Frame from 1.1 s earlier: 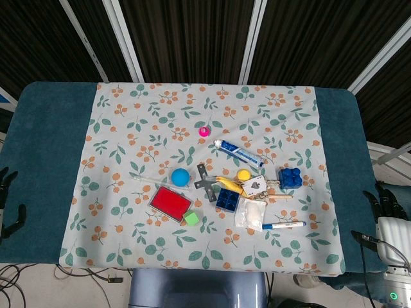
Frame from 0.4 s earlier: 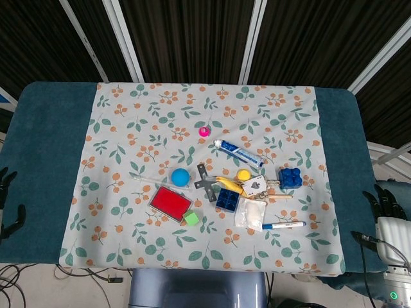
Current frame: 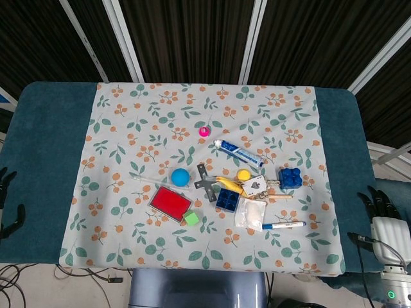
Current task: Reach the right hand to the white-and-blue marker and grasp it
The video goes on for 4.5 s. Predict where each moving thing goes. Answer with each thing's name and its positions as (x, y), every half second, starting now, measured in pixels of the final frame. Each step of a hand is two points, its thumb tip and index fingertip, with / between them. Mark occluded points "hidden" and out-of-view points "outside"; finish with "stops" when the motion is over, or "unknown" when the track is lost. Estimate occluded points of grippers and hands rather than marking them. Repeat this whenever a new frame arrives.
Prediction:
white-and-blue marker: (284, 225) (284, 225) (284, 225) (284, 225) (284, 225) (284, 225) (284, 224) (283, 223) (279, 223) (283, 213)
right robot hand: (347, 233)/(358, 193) (322, 238)/(319, 204) (302, 229)/(299, 209) (290, 230)/(288, 214) (284, 230)/(283, 216) (282, 230)/(282, 220) (280, 230)/(282, 220) (279, 229)/(281, 220) (279, 227)/(279, 219) (282, 216)/(282, 209)

